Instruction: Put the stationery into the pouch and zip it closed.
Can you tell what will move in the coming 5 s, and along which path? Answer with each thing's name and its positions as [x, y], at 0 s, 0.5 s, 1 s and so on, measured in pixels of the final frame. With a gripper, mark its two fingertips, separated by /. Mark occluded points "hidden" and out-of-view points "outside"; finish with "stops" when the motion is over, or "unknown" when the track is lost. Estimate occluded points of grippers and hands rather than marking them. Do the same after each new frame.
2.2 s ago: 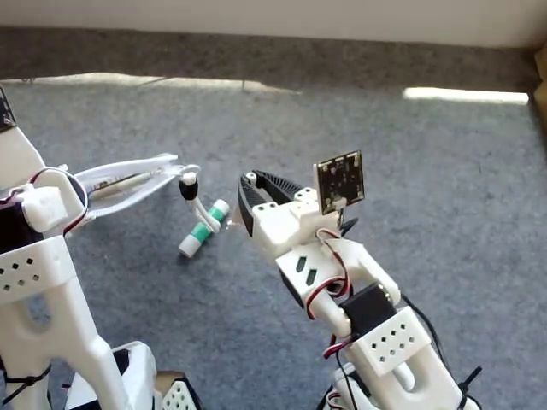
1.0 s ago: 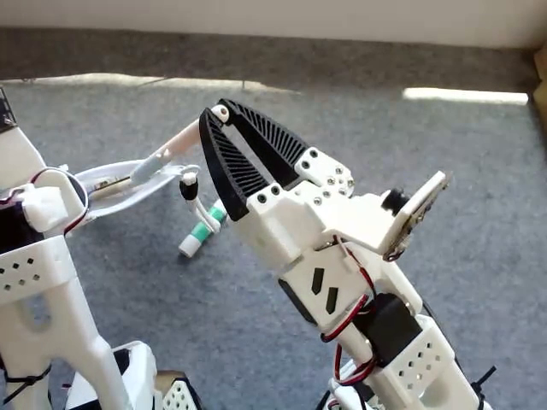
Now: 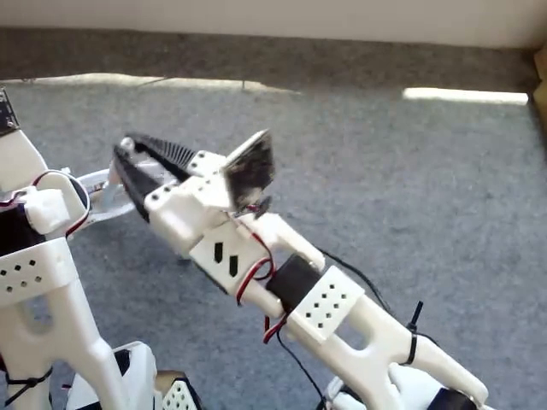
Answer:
pink and blue pen: [115, 177] [115, 188] [116, 194] [120, 189] [115, 189] [110, 189] stops
right gripper: [115, 145]/[129, 133] [121, 172]/[137, 155] [132, 183]/[154, 159] [165, 151]/[201, 129] [192, 136]/[233, 125] [213, 151]/[252, 145] [232, 182]/[268, 179] [222, 202]/[255, 199] [218, 207]/[249, 208] [214, 213]/[244, 217] [211, 218]/[240, 224]

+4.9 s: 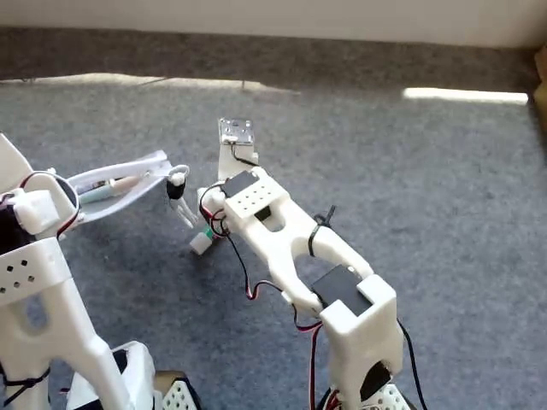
pink and blue pen: [109, 189] [109, 189] [109, 189] [109, 189] [109, 189] [109, 189] [109, 189] [110, 189] [117, 187] [127, 185] [136, 183]
green and white glue stick: [215, 227] [217, 229] [219, 231] [222, 235] [226, 241] [231, 246] [231, 243] [229, 237] [242, 238] [239, 232] [233, 226]
translucent mesh zipper pouch: [111, 188] [111, 188] [111, 188] [111, 188] [111, 188] [111, 188] [111, 188] [112, 188] [118, 187] [129, 185] [138, 183]
left gripper: [62, 202]/[67, 208] [62, 202]/[67, 208] [62, 202]/[67, 208] [62, 202]/[67, 208] [62, 202]/[67, 208] [62, 202]/[67, 208] [62, 202]/[67, 208] [63, 201]/[68, 208] [69, 199]/[74, 206] [80, 197]/[85, 203] [89, 194]/[94, 201]
right gripper: [210, 218]/[239, 224] [213, 218]/[241, 225] [216, 219]/[242, 226] [218, 220]/[242, 228] [221, 224]/[243, 229] [226, 227]/[244, 231] [224, 223]/[243, 225] [216, 215]/[236, 212] [220, 218]/[238, 208] [217, 211]/[237, 201] [213, 206]/[234, 197]

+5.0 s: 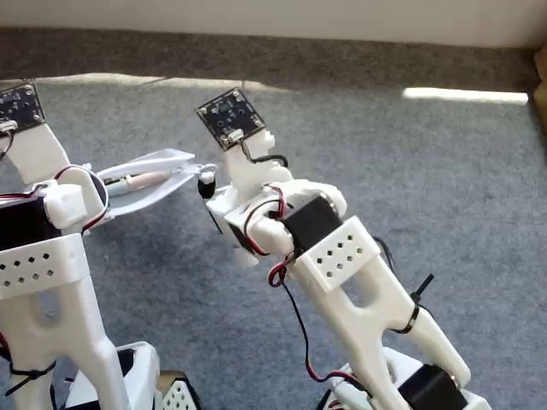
green and white glue stick: [233, 226] [220, 214] [210, 223] [210, 218] [204, 200] [188, 190] [169, 190] [165, 180] [178, 161] [168, 158] [152, 166]
right gripper: [213, 206]/[234, 197] [204, 191]/[230, 177] [190, 197]/[217, 182] [190, 190]/[217, 174] [188, 171]/[215, 156] [175, 164]/[203, 148] [157, 169]/[184, 152] [156, 160]/[182, 143] [169, 140]/[196, 124] [159, 136]/[186, 118] [142, 146]/[167, 128]

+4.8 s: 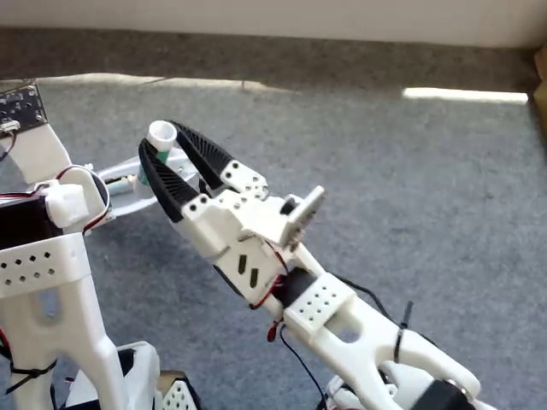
green and white glue stick: [153, 161] [150, 173] [148, 182] [145, 185] [134, 189] [118, 188] stops
right gripper: [144, 139]/[169, 120] [139, 156]/[163, 140] [135, 168]/[159, 152] [138, 173]/[163, 153] [149, 180]/[175, 154] [159, 192]/[176, 172] [174, 205]/[194, 185] [190, 218]/[213, 199] [201, 226]/[227, 207] [197, 211]/[223, 192] [192, 196]/[219, 177]

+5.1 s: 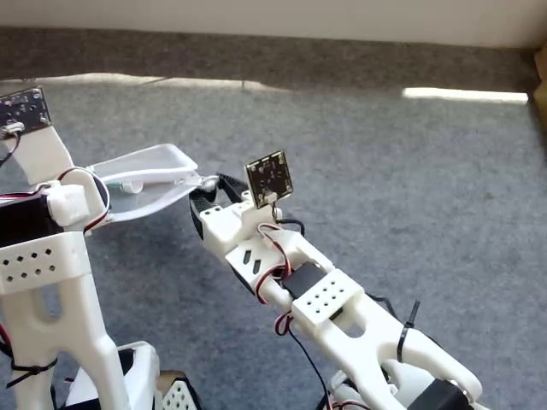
pink and blue pen: [125, 184] [125, 184] [125, 184] [132, 179] [163, 159] [201, 124] [227, 140] [254, 156] [273, 163] [281, 156] [287, 153]
green and white glue stick: [118, 188] [118, 188] [119, 188] [128, 182] [168, 159] [208, 121] [239, 137] [271, 153] [293, 160] [302, 154] [308, 149]
translucent mesh zipper pouch: [140, 183] [141, 183] [142, 183] [151, 179] [187, 168] [214, 152] [235, 161] [256, 170] [272, 173] [282, 166] [290, 163]
left gripper: [91, 195]/[97, 202] [91, 195]/[97, 202] [91, 195]/[97, 202] [101, 186]/[106, 193] [143, 161]/[150, 168] [193, 141]/[201, 147] [200, 137]/[225, 147] [208, 132]/[249, 146] [204, 136]/[255, 157] [183, 150]/[233, 185] [184, 178]/[235, 213]
right gripper: [191, 193]/[218, 174] [196, 200]/[220, 185] [201, 207]/[223, 196] [209, 218]/[227, 206] [218, 232]/[236, 218] [216, 243]/[233, 229] [217, 246]/[233, 232] [217, 248]/[233, 235] [225, 247]/[241, 234] [245, 239]/[261, 229] [269, 231]/[285, 221]

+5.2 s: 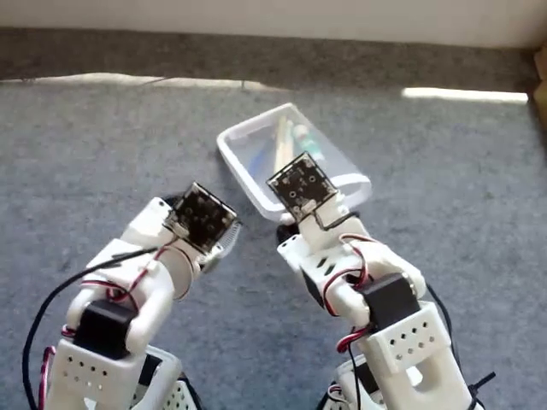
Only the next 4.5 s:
pink and blue pen: [288, 152] [292, 162] [297, 183] [296, 185] [295, 185] [291, 182] [279, 187] [266, 193] [260, 195] [259, 195]
green and white glue stick: [310, 148] [315, 151] [320, 169] [317, 171] [316, 172] [308, 170] [296, 175] [281, 183] [274, 186] [274, 186]
translucent mesh zipper pouch: [292, 163] [304, 170] [311, 188] [310, 190] [309, 190] [307, 188] [301, 189] [288, 192] [282, 194] [281, 194]
left gripper: [190, 193]/[242, 224] [234, 202]/[276, 240] [270, 212]/[304, 255] [280, 206]/[304, 245] [288, 208]/[301, 240] [292, 211]/[298, 234] [285, 213]/[288, 233] [271, 218]/[274, 239] [264, 221]/[267, 242] [263, 221]/[267, 242]
right gripper: [279, 227]/[296, 218] [303, 223]/[320, 215] [314, 228]/[330, 220] [308, 229]/[324, 222] [305, 231]/[321, 224] [305, 231]/[322, 223] [312, 212]/[329, 205] [328, 191]/[347, 182] [344, 178]/[365, 169] [359, 171]/[380, 163]

